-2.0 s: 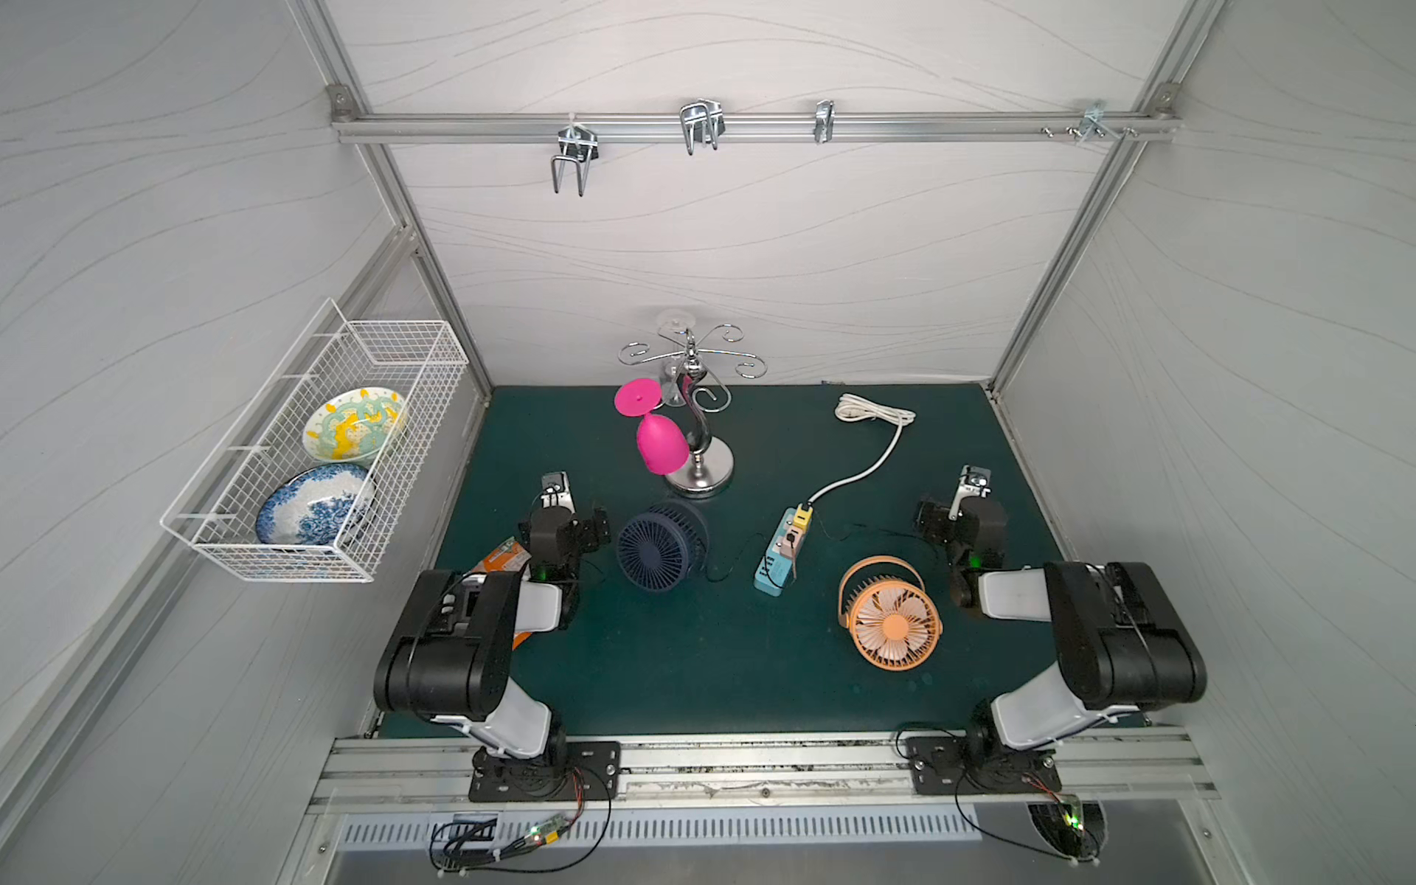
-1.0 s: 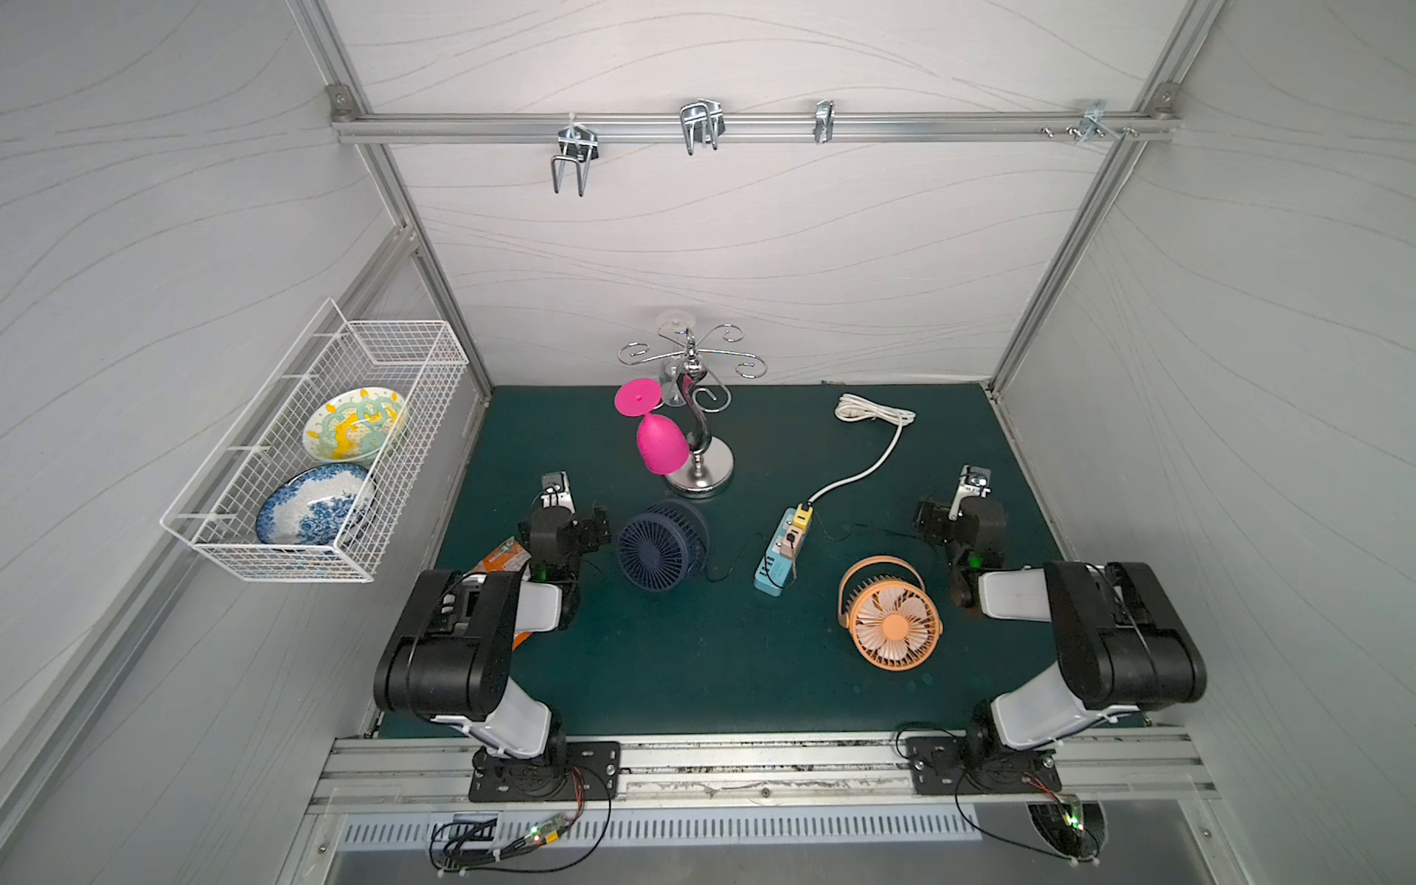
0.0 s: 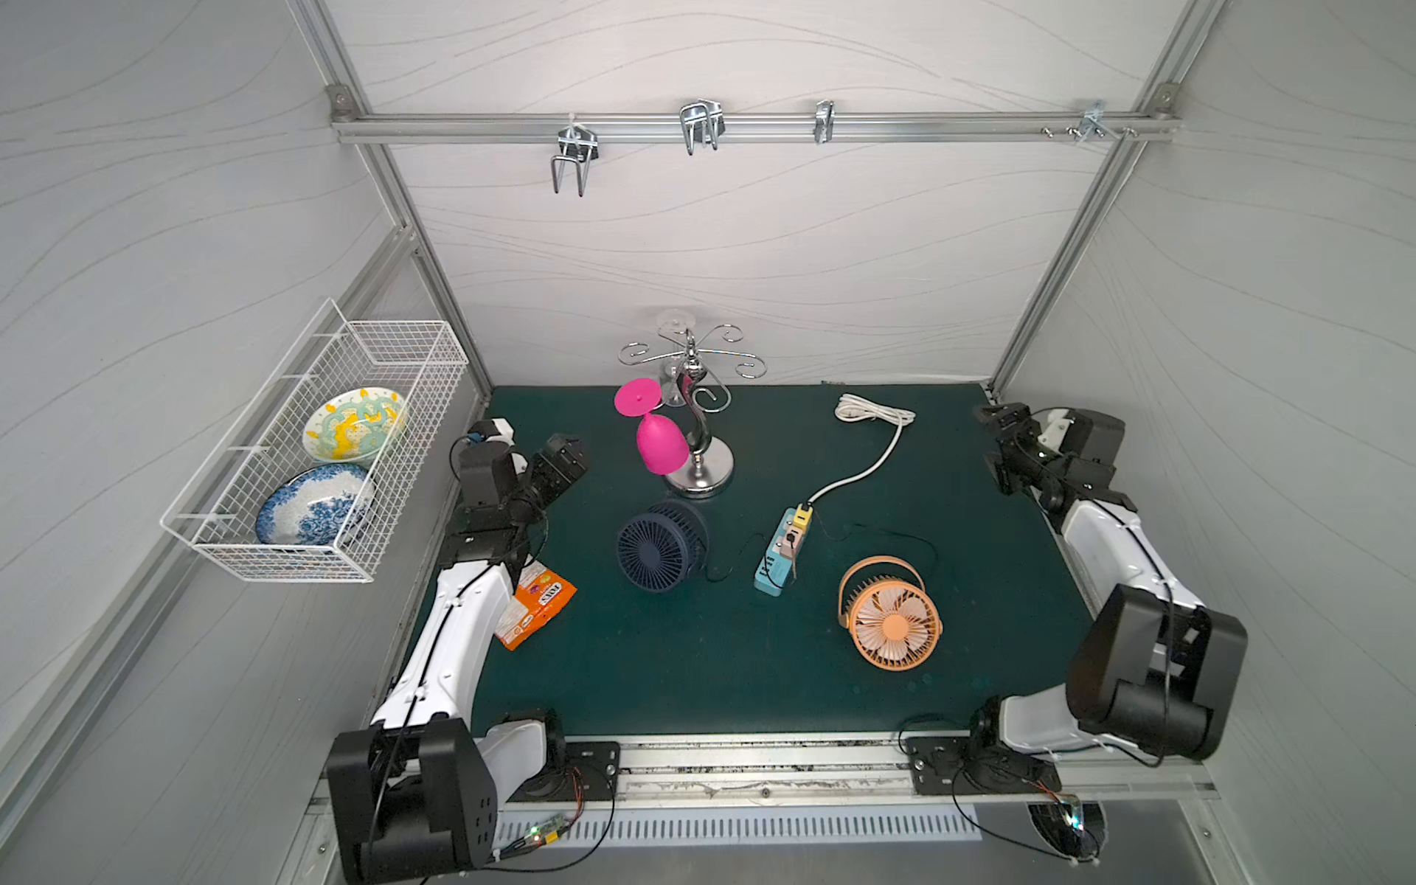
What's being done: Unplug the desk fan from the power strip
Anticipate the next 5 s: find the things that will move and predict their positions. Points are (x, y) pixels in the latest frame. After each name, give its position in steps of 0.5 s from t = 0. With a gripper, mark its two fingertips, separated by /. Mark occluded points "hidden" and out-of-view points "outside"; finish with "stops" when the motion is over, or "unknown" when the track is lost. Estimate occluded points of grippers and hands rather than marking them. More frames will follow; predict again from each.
left gripper: (564, 438)/(586, 467) (640, 479)/(654, 512) (730, 549)/(730, 580) (765, 586)/(761, 619) (771, 584)/(768, 618) (767, 589)/(775, 625) (765, 580)/(786, 608) (764, 572)/(787, 592) (763, 566)/(788, 583) (762, 562)/(788, 577) (764, 556)/(791, 570)
right gripper: (989, 460)/(982, 412) (926, 428)/(919, 390) (889, 462)/(900, 431) (874, 509)/(894, 478) (868, 518)/(890, 489) (865, 519)/(889, 491) (868, 517)/(890, 488) (871, 511)/(891, 482) (864, 509)/(885, 482) (851, 509)/(874, 485) (845, 512)/(871, 492)

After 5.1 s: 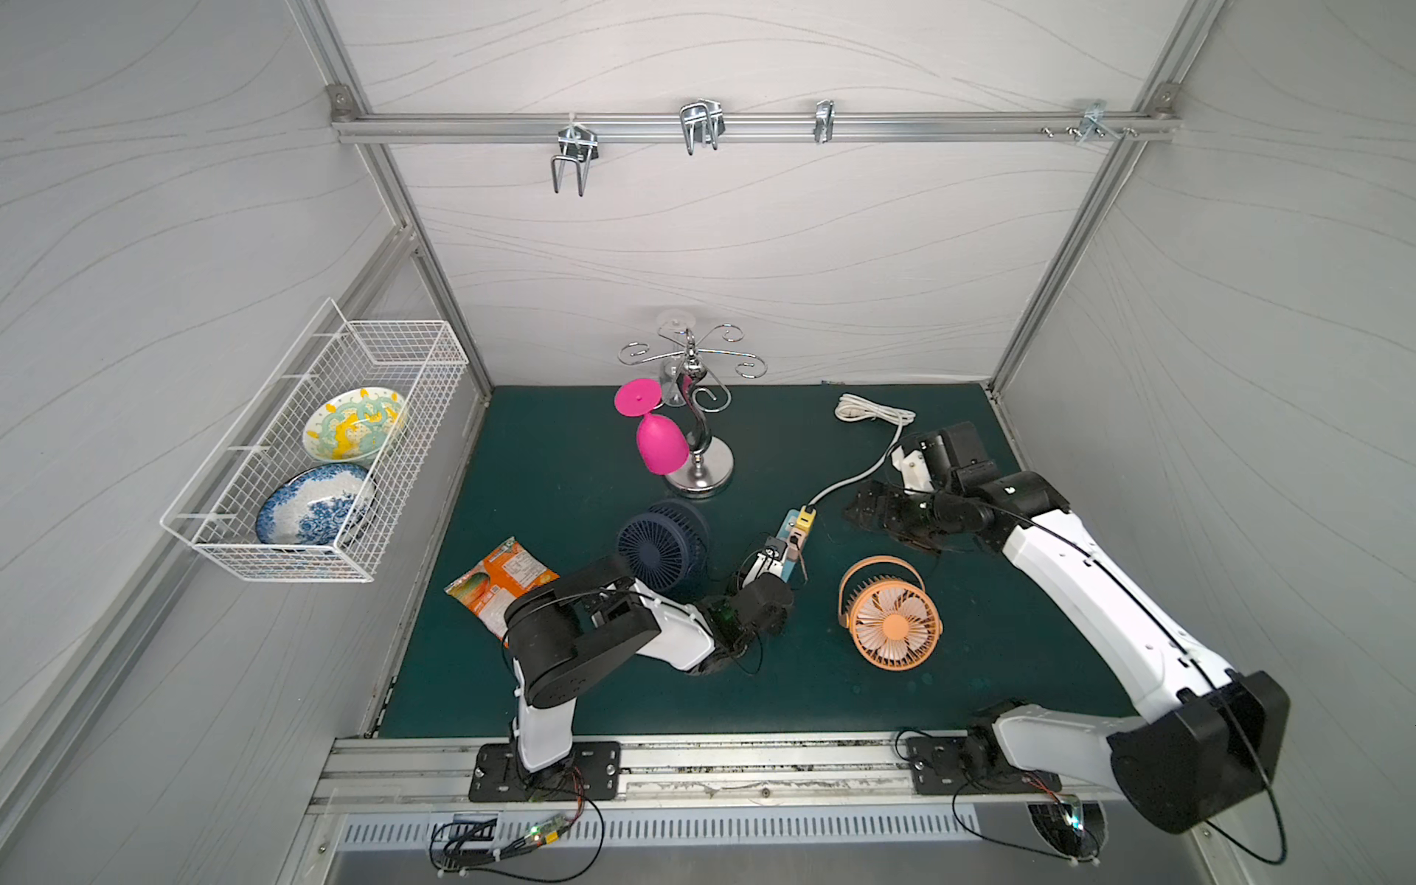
right gripper: (845, 513)/(872, 493) (842, 513)/(868, 495) (826, 509)/(854, 503) (806, 504)/(838, 512) (795, 503)/(830, 519) (790, 505)/(827, 524) (786, 505)/(826, 527) (790, 500)/(828, 520) (788, 507)/(826, 530) (781, 511)/(821, 533) (781, 518)/(819, 535)

